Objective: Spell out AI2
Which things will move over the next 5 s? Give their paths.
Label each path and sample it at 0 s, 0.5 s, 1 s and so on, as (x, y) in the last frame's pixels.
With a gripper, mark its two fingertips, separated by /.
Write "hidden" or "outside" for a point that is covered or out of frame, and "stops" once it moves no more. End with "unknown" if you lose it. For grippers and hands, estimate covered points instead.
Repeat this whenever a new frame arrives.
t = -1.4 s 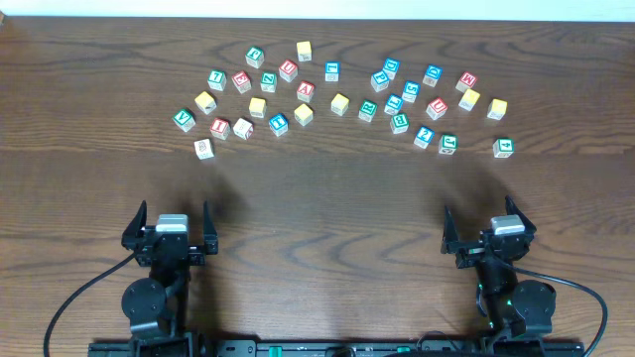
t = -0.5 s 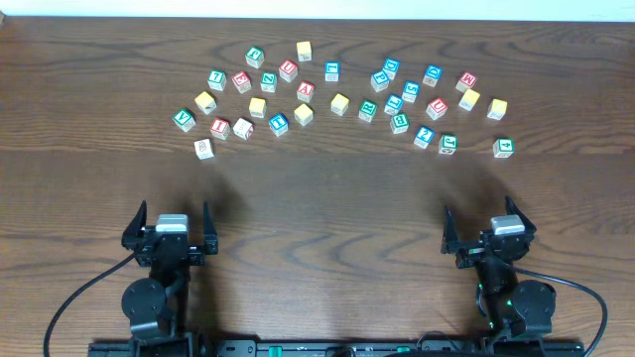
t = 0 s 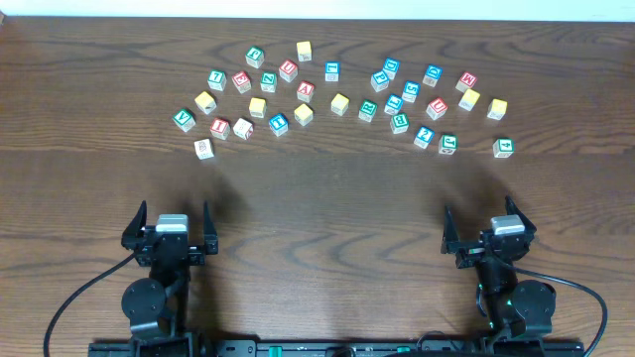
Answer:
robot's left gripper: (147, 202)/(203, 203) (156, 202)/(210, 204) (152, 175)/(208, 180) (159, 137)/(213, 145) (160, 125)/(213, 131) (168, 99)/(222, 101) (215, 43)/(267, 51) (245, 47)/(289, 58) (276, 66)/(312, 78) (286, 73)/(319, 85) (293, 86)/(316, 94)
robot's right gripper: (447, 207)/(502, 198) (447, 207)/(502, 198) (446, 207)/(501, 198) (440, 205)/(495, 190) (443, 160)/(499, 145) (439, 113)/(491, 108) (435, 102)/(485, 98) stops

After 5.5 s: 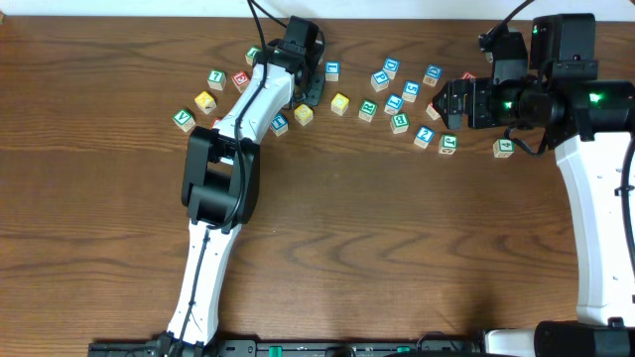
red letter A block: hidden hidden hidden (293, 140) (297, 158) (299, 167) stops
robot's left gripper: (300, 87)/(312, 91) (300, 78)/(310, 82) (277, 74)/(291, 75) (291, 149)/(303, 150) (291, 163)/(302, 162) (293, 165)/(305, 164) (292, 165)/(307, 164) (287, 154)/(309, 155) (236, 98)/(263, 97) (193, 112)/(218, 112) (206, 118)/(228, 121)

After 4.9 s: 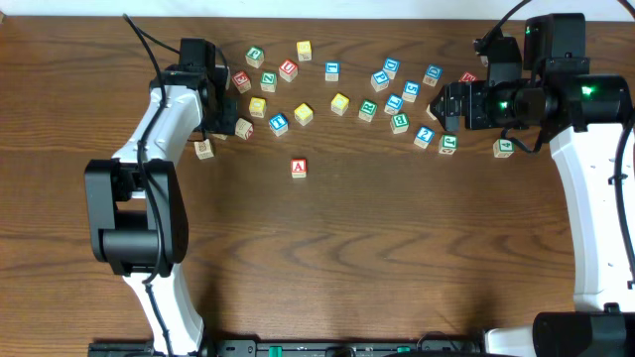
robot's left gripper: (207, 120)/(228, 123) (204, 118)/(225, 121) (207, 123)/(228, 126) (210, 127)/(230, 130) (210, 128)/(230, 131) (213, 128)/(231, 131) (216, 129)/(228, 130) (209, 108)/(221, 110) (219, 102)/(232, 102) (295, 128)/(308, 130) (332, 158)/(344, 161)

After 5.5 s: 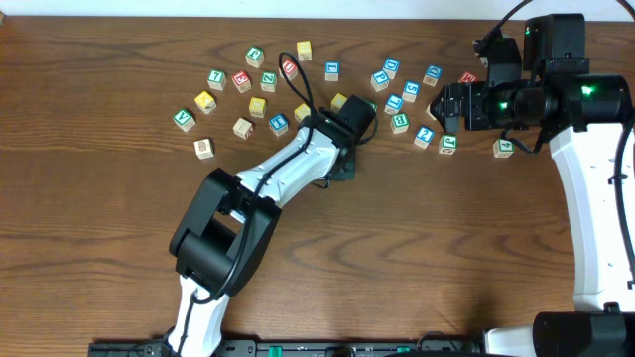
robot's left gripper: (320, 166)/(332, 167) (315, 164)/(327, 164) (314, 164)/(328, 164) (313, 165)/(329, 165) (306, 149)/(331, 150) (273, 128)/(301, 128) (202, 121)/(235, 116) (178, 121)/(219, 113) (172, 121)/(214, 113) stops
robot's right gripper: (432, 108)/(482, 104) (432, 108)/(482, 104) (432, 108)/(482, 104) (432, 108)/(482, 104) (432, 108)/(482, 105) (433, 107)/(482, 103) (426, 78)/(471, 80) (406, 61)/(445, 67) (413, 98)/(445, 107) (414, 116)/(438, 124) (413, 128)/(433, 136)

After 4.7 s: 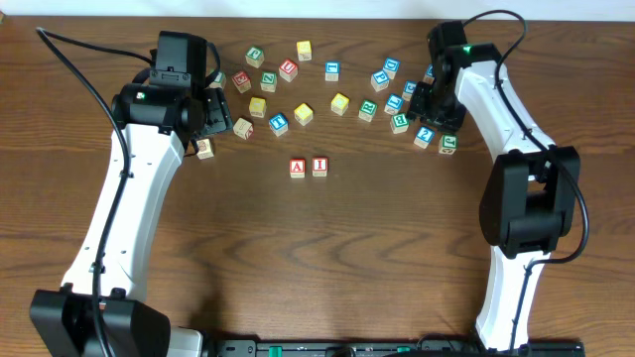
blue number 2 block: (424, 137) (423, 137) (422, 138) (403, 142) (365, 152) (349, 157) (343, 160) (340, 165) stops
robot's left gripper: (172, 121)/(214, 113) (172, 121)/(214, 113) (172, 121)/(214, 113) (172, 121)/(214, 113) (172, 121)/(214, 113) (172, 121)/(214, 113) (172, 121)/(214, 113) (173, 122)/(215, 114) (174, 123)/(216, 115) (175, 122)/(216, 115) (206, 142)/(234, 138)
robot's right gripper: (413, 119)/(436, 127) (413, 133)/(431, 140) (417, 136)/(426, 139) (398, 143)/(406, 144) (356, 157)/(364, 156) (344, 160)/(353, 158) (338, 161)/(346, 161) (335, 166)/(344, 165) (333, 168)/(347, 167) (330, 165)/(349, 164) (357, 143)/(374, 143)

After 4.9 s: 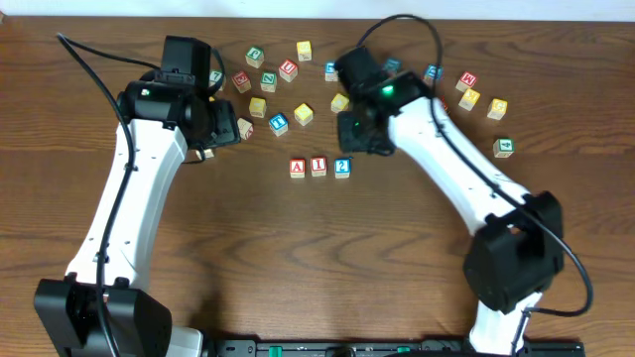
robot's left gripper: (197, 136)/(230, 131) (244, 156)/(252, 156) (264, 163)/(268, 163) (268, 162)/(272, 162) (269, 168)/(273, 167) (277, 170)/(280, 170) (287, 168)/(290, 167) stops
robot's right gripper: (351, 142)/(370, 141) (361, 165)/(368, 165) (356, 166)/(361, 166) (357, 168)/(361, 168) (350, 169)/(352, 169) (343, 164)/(344, 164) (339, 165)/(340, 165) (340, 165)/(340, 165) (349, 169)/(349, 169) (343, 184)/(343, 184) (335, 181)/(335, 181)

